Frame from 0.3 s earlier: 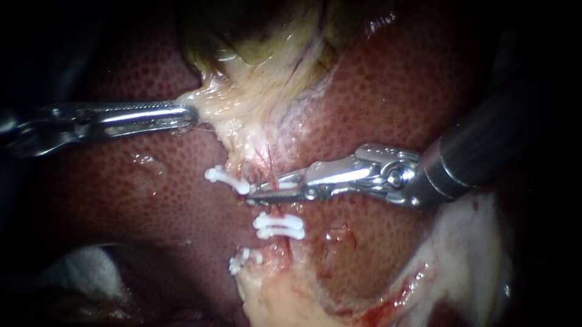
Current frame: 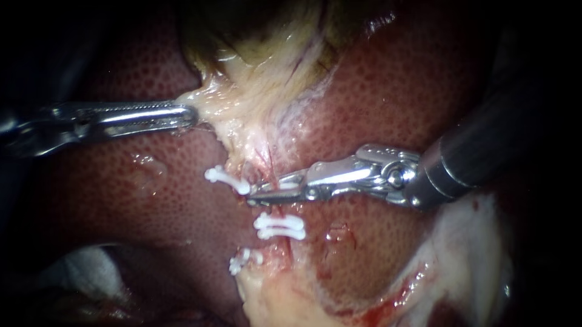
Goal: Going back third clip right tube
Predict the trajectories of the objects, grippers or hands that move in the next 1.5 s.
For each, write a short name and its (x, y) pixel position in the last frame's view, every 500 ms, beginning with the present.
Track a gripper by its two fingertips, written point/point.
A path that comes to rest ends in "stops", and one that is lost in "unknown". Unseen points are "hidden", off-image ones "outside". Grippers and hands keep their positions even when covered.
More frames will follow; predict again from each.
left gripper: (197, 114)/(195, 121) (197, 114)/(195, 121) (208, 116)/(208, 124) (219, 119)/(220, 128)
right gripper: (252, 191)/(248, 201) (277, 164)/(264, 200) (310, 161)/(304, 202) (343, 157)/(344, 204)

